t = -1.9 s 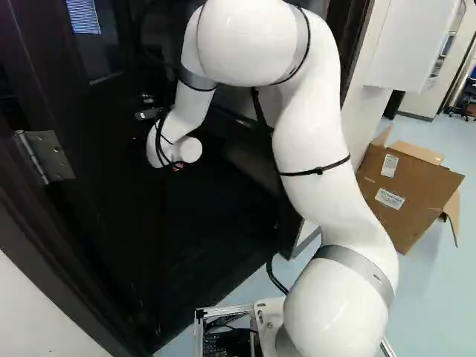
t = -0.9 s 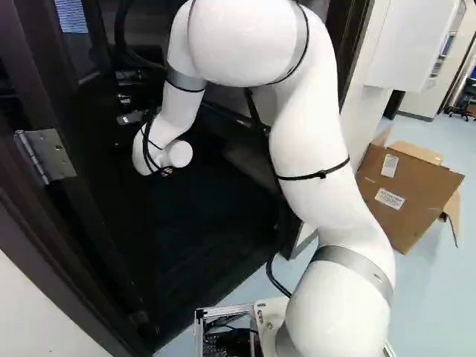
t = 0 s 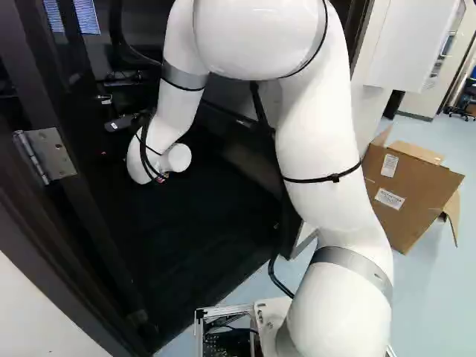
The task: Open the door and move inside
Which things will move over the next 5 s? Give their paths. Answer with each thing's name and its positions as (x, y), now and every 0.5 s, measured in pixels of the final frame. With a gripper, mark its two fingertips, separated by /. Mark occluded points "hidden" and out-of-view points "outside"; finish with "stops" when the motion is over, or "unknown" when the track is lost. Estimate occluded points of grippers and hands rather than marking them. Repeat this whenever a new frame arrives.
robot's right gripper: (103, 154)/(136, 139) (96, 158)/(130, 141) (99, 156)/(133, 141) (104, 153)/(138, 140) (110, 150)/(145, 140) (126, 147)/(160, 139) (142, 145)/(175, 139) (156, 144)/(188, 139) (168, 145)/(200, 141) (181, 146)/(212, 142) (193, 146)/(224, 143)

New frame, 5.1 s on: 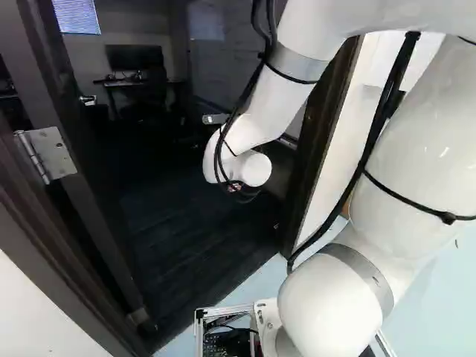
dark door with window and lever handle: (73, 141) (73, 141) (73, 141) (73, 141) (73, 141) (73, 141) (74, 142) (71, 143) (68, 147) (75, 148) (84, 151)
robot's right gripper: (196, 146)/(227, 143) (208, 146)/(239, 144) (221, 145)/(251, 145) (233, 144)/(263, 145) (240, 144)/(271, 145) stops

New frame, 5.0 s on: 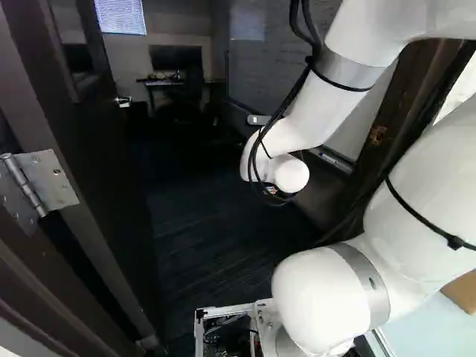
dark door with window and lever handle: (84, 151) (94, 153) (100, 156) (93, 164) (86, 172) (79, 179) (75, 184) (71, 188) (67, 193) (61, 204) (52, 236)

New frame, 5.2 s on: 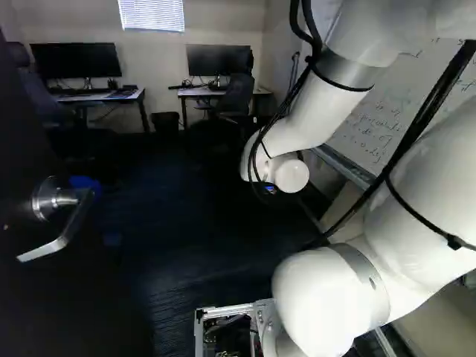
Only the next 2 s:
dark door with window and lever handle: (48, 249) (43, 286) stops
robot's right gripper: (240, 144)/(271, 145) (240, 144)/(271, 145) (240, 144)/(271, 145) (242, 147)/(273, 148) (245, 157)/(277, 156)

